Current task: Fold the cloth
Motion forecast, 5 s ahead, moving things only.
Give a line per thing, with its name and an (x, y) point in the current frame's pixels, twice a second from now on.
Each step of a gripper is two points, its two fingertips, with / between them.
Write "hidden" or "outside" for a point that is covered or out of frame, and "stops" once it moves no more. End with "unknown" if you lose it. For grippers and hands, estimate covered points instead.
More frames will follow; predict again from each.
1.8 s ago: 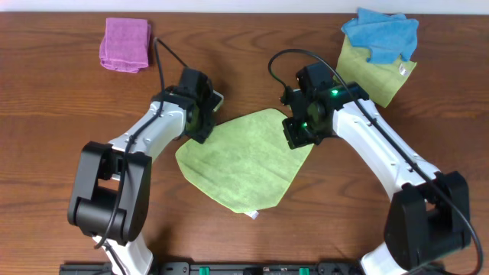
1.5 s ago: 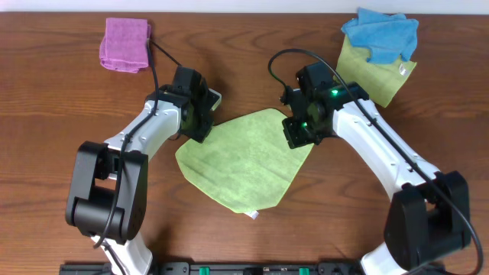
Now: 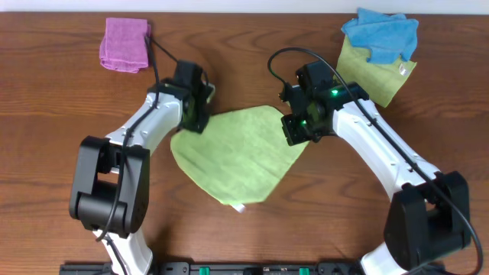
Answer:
light green cloth: (239, 153) (226, 148) (221, 147) (221, 147) (219, 145) (238, 137) (254, 136) stops
robot's left gripper: (194, 119)/(194, 119) (177, 125)/(177, 125) (175, 129)/(181, 129) (174, 132)/(180, 132) (176, 134)/(177, 134) (187, 156)/(188, 156) (208, 160)/(208, 160) (185, 136)/(208, 134) (176, 151)/(199, 147) (180, 155)/(203, 151) (189, 157)/(208, 154)
robot's right gripper: (288, 135)/(288, 135) (285, 137)/(285, 137) (261, 143)/(261, 143) (267, 135)/(267, 135) (270, 132)/(270, 132) (282, 114)/(282, 114) (289, 113)/(295, 111) (298, 112)/(313, 109) (298, 163)/(315, 160) (293, 172)/(308, 170) (285, 166)/(300, 164)

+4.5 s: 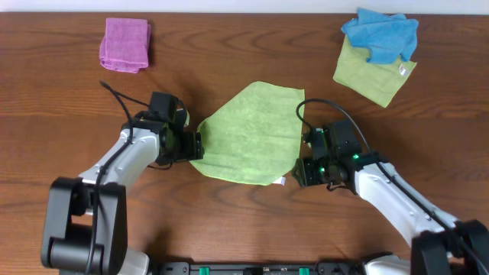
light green cloth: (251, 136) (252, 136) (253, 136) (254, 122) (252, 122) (244, 158) (238, 175) (244, 151) (248, 140) (246, 130) (256, 112)
robot's left gripper: (180, 155)/(203, 151) (189, 157)/(208, 154) (204, 159)/(205, 158) (212, 109)/(213, 109) (198, 101)/(199, 101) (181, 135)/(181, 135) (175, 155)/(176, 155) (190, 134)/(191, 134) (195, 117)/(195, 117) (201, 99)/(201, 98) (196, 77)/(214, 71)
robot's right gripper: (293, 172)/(308, 170) (285, 166)/(300, 164) (288, 171)/(288, 171) (286, 121)/(286, 121) (292, 109)/(292, 109) (296, 149)/(296, 149) (289, 164)/(289, 164) (293, 141)/(293, 141) (293, 122)/(293, 122) (288, 106)/(288, 106) (291, 75)/(298, 75)

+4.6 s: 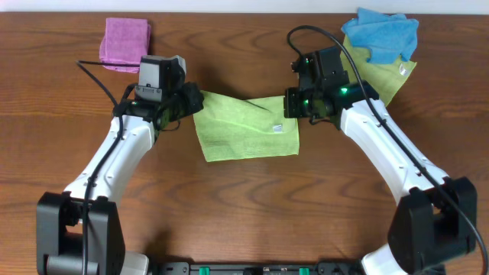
light green cloth: (246, 128) (258, 108) (257, 106) (257, 106) (257, 106) (257, 106) (257, 106) (257, 106) (259, 108) (263, 113) (266, 114)
robot's left gripper: (201, 96)/(202, 96) (193, 78)/(219, 68) (190, 125)/(218, 113) (199, 130)/(219, 127) (200, 134)/(224, 130) (203, 134)/(227, 130) (203, 134)/(227, 130) (203, 134)/(227, 130) (204, 134)/(227, 130) (210, 140)/(230, 136) (241, 138)/(259, 129)
robot's right gripper: (287, 103)/(287, 103) (284, 70)/(309, 71) (295, 98)/(308, 97) (304, 117)/(317, 115) (305, 132)/(321, 128) (302, 134)/(313, 134) (300, 127)/(312, 127) (304, 124)/(315, 127) (302, 129)/(303, 129) (311, 137)/(311, 137) (314, 114)/(314, 114)

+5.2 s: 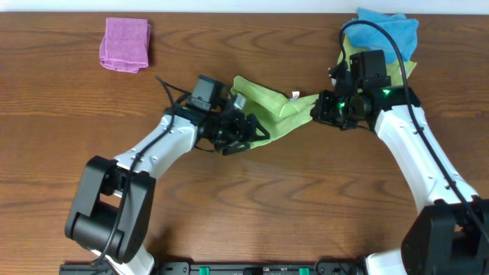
robot's left gripper: (252, 147)/(270, 138) (249, 153)/(269, 145) (237, 156)/(262, 145) (239, 156)/(263, 140) (244, 154)/(265, 137) (248, 146)/(268, 127) (243, 153)/(262, 132) (240, 152)/(257, 129) (238, 146)/(251, 120) (233, 138)/(246, 113) (242, 140)/(254, 114)

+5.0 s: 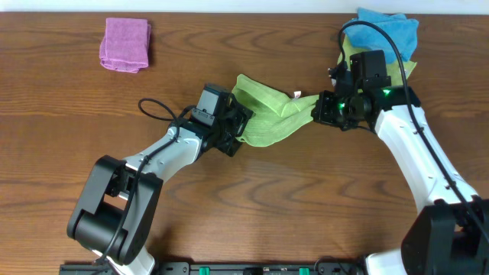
light green cloth: (267, 113) (266, 114) (266, 112) (267, 109) (265, 107) (260, 110) (254, 125) (270, 151) (272, 151) (272, 151) (255, 146)
robot's left gripper: (242, 140)/(254, 114) (239, 153)/(255, 126) (244, 147)/(258, 122) (239, 144)/(252, 123) (240, 132)/(241, 130) (207, 124)/(209, 123) (191, 142)/(192, 142) (197, 146)/(197, 146) (230, 135)/(231, 134) (241, 126)/(241, 126) (237, 131)/(238, 131)
robot's right gripper: (312, 113)/(312, 113) (312, 113)/(312, 113) (312, 113)/(312, 113) (312, 112)/(312, 112) (313, 113)/(313, 113) (310, 118)/(310, 118) (309, 138)/(309, 138) (296, 143)/(327, 151) (343, 136)/(343, 136) (370, 121)/(370, 121) (370, 123)/(370, 123)

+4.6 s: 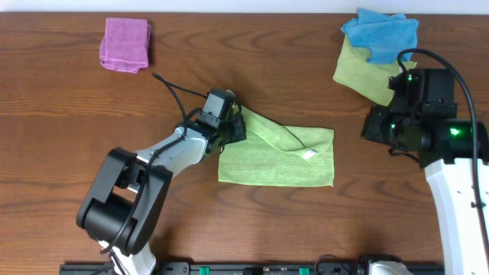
light green cloth: (272, 151) (251, 145) (232, 140) (232, 141) (232, 141) (232, 141) (232, 141) (232, 141) (232, 140) (233, 137) (235, 133)
robot's left gripper: (241, 128)/(241, 128) (232, 130)/(233, 129) (197, 122)/(197, 122) (189, 117)/(190, 117) (153, 152)/(154, 152) (131, 150)/(132, 150) (117, 140)/(118, 140) (121, 139)/(122, 138) (121, 139)/(122, 138) (141, 150)/(142, 150) (187, 158)/(187, 158)
robot's right gripper: (370, 123)/(370, 123) (370, 123)/(370, 123) (370, 123)/(370, 123) (337, 115)/(337, 115) (275, 135)/(275, 135) (251, 160)/(266, 134) (250, 163)/(260, 142) (250, 153)/(258, 137) (257, 138)/(263, 128) (259, 110)/(259, 110) (266, 91)/(266, 91)

